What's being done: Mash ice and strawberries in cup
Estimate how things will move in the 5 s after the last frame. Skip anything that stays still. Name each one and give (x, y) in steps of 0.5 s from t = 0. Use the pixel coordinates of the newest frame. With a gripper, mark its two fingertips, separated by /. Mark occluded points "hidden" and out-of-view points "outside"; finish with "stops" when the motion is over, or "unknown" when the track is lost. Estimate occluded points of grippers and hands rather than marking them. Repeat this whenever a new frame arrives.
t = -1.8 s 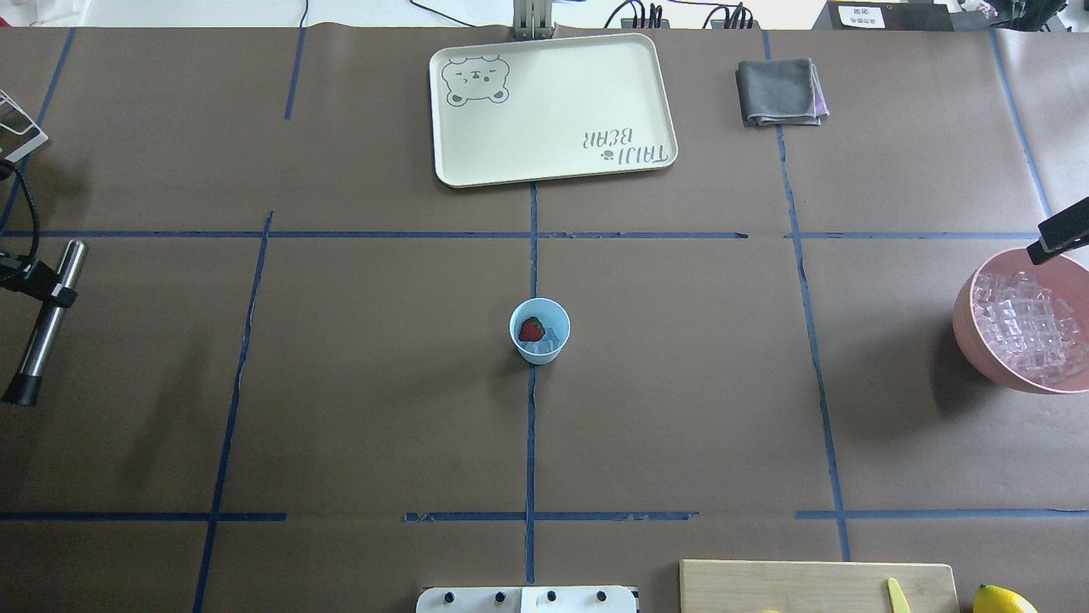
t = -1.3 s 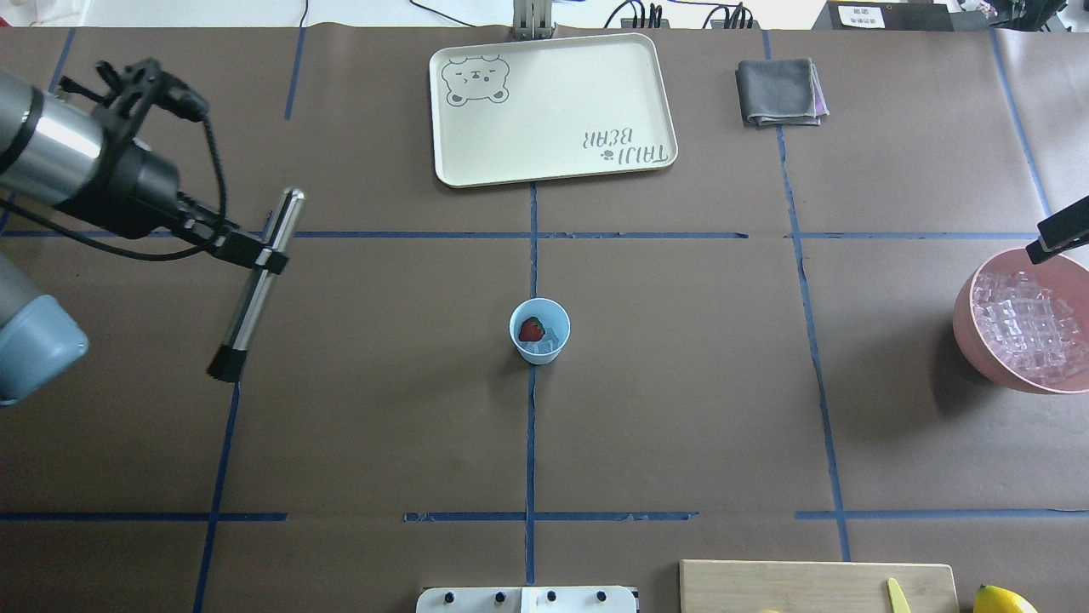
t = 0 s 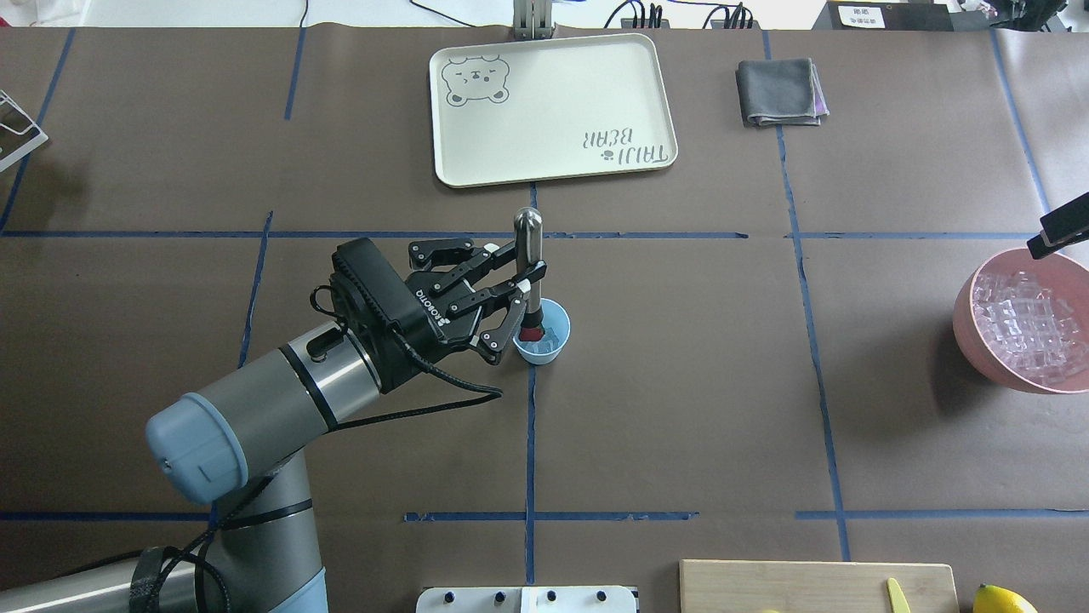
steel muddler with black tip: (531, 274) (535, 286) (540, 294) (544, 302) (548, 308) (548, 308) (555, 296) (545, 253) (458, 222) (302, 220) (184, 218)
left gripper: (543, 272)/(534, 254) (549, 288)/(537, 267) (553, 298)/(542, 278) (557, 308)/(546, 287) (560, 317)/(550, 296) (560, 317)/(550, 296) (572, 300)/(559, 279) (560, 251)/(547, 230) (471, 218)/(460, 199) (323, 214)/(314, 198) (209, 211)/(202, 198)

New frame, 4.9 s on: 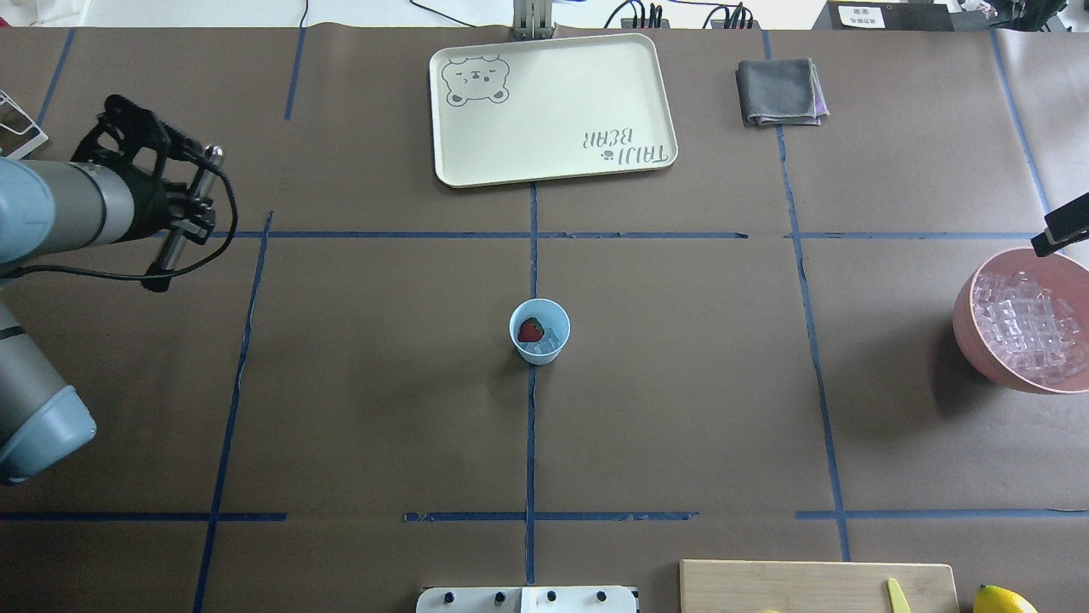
steel muddler with black tip: (184, 218) hidden hidden hidden hidden (0, 333) (0, 338) stops
left gripper: (209, 211)/(202, 198) outside outside outside (10, 307)/(5, 299) (19, 313)/(12, 304) (19, 317)/(14, 309) (26, 318)/(17, 309) (29, 306)/(15, 296) (22, 291)/(8, 283) outside
right gripper: (1033, 242)/(1040, 255) (1033, 242)/(1040, 257) (1033, 243)/(1040, 258) (1033, 243)/(1040, 259) (1033, 243)/(1040, 259) (1033, 243)/(1040, 259) (1033, 244)/(1040, 259) (1033, 245)/(1040, 259) (1041, 242)/(1049, 257) (1053, 238)/(1062, 254) outside

